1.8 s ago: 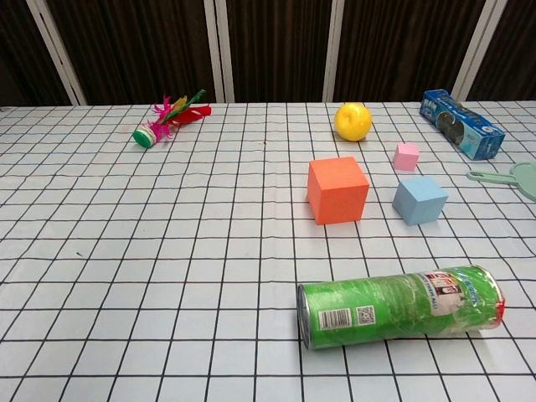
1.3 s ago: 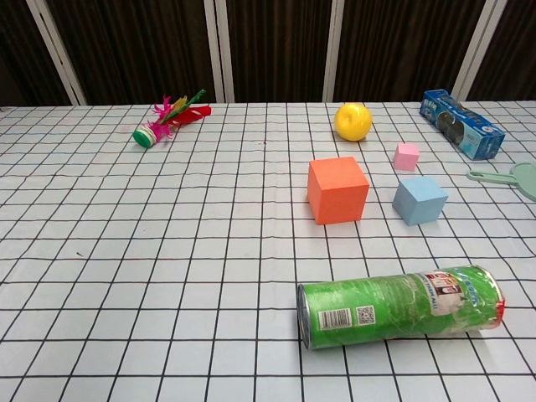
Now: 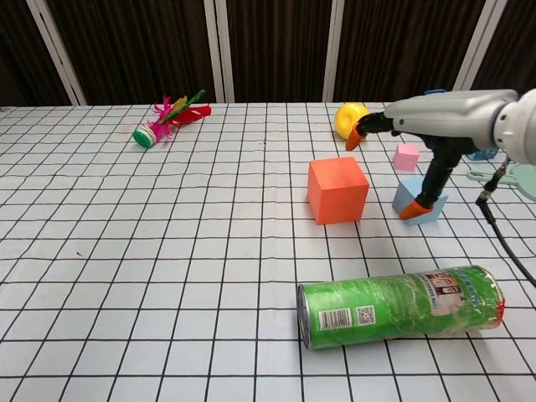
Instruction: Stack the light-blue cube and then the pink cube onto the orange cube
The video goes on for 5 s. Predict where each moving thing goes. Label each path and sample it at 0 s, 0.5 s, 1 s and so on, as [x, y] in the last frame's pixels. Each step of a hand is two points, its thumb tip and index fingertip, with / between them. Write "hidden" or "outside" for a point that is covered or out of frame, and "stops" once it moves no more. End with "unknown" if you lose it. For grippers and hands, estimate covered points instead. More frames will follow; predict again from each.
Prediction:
light-blue cube: [420, 200] [420, 200] [420, 200] [419, 200] [418, 196] [415, 170] [382, 145] [336, 149] [331, 152] [337, 151] [333, 145]
robot hand with orange fingertips: [403, 216]/[349, 148] [418, 201]/[375, 151] [439, 207]/[406, 170] [428, 202]/[404, 173] [430, 199]/[410, 174] [427, 173]/[406, 147] [393, 146]/[372, 119] [343, 149]/[325, 124] [336, 152]/[321, 127] [342, 151]/[329, 127] [338, 144]/[327, 120]

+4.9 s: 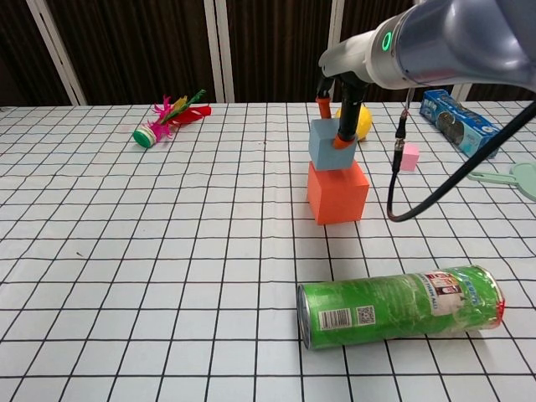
light-blue cube: [332, 144] [338, 147] [338, 150] [341, 155] [339, 156] [340, 159] [340, 156] [341, 151] [342, 152] [343, 154] [346, 149]
robot hand with orange fingertips: [337, 144]/[326, 120] [343, 146]/[332, 122] [343, 150]/[331, 126] [346, 154]/[335, 131] [344, 155]/[333, 132] [344, 159]/[333, 135] [346, 154]/[329, 131] [348, 146]/[327, 125] [350, 146]/[333, 130] [353, 149]/[336, 132] [356, 142]/[338, 126]

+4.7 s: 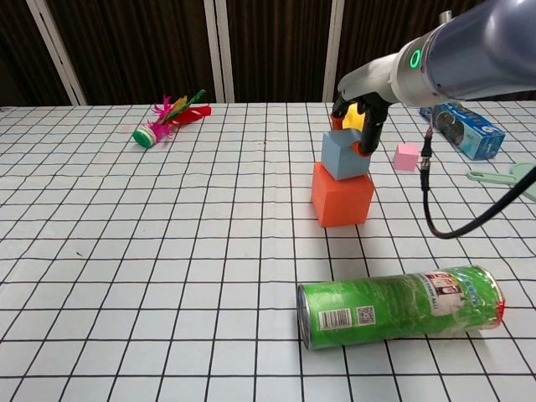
robot hand with orange fingertips: [355, 147]/[338, 131] [356, 138]/[338, 122] [359, 146]/[342, 130] [353, 149]/[337, 131] [357, 152]/[342, 134] [354, 156]/[339, 137] [363, 174]/[335, 122] [403, 162]/[374, 108] [486, 155]/[448, 104] [482, 158]/[446, 114] [444, 140]/[423, 105]

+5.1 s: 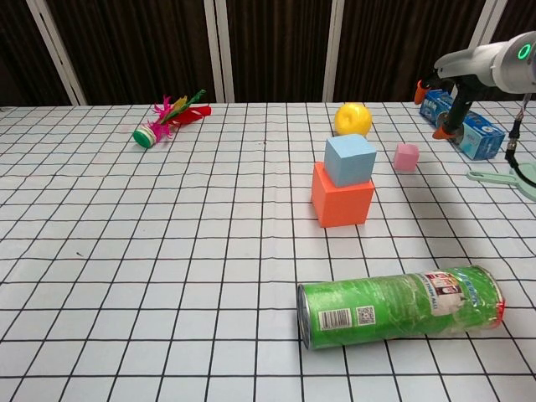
pink cube: [406, 157] [406, 157] [406, 157] [406, 157] [406, 157] [406, 157] [406, 157] [405, 156] [384, 138] [381, 83] [392, 57]
robot hand with orange fingertips: [435, 136]/[418, 102] [419, 145]/[407, 119] [405, 151]/[398, 131] [411, 152]/[405, 133] [411, 163]/[405, 144] [406, 165]/[403, 145] [405, 158]/[401, 145] [403, 155]/[399, 144] [384, 137]/[378, 125] [381, 81]/[372, 66] [392, 54]/[381, 37]

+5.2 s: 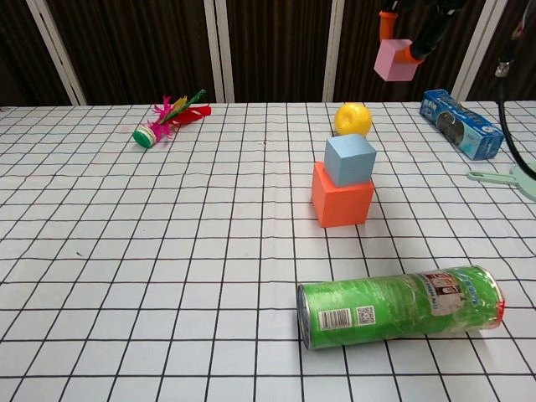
pink cube: [396, 60] [374, 88] [365, 106] [362, 121] [354, 130] [348, 132] [350, 132] stops
robot hand with orange fingertips: [397, 57]/[386, 40] [375, 86]/[363, 68] [366, 105]/[355, 88] [362, 120]/[351, 103] [353, 130]/[342, 113] [347, 131]/[337, 114] [349, 131]/[338, 115] [353, 136]/[340, 118] [357, 139]/[341, 115] [375, 144]/[348, 104] [425, 159]/[390, 95]

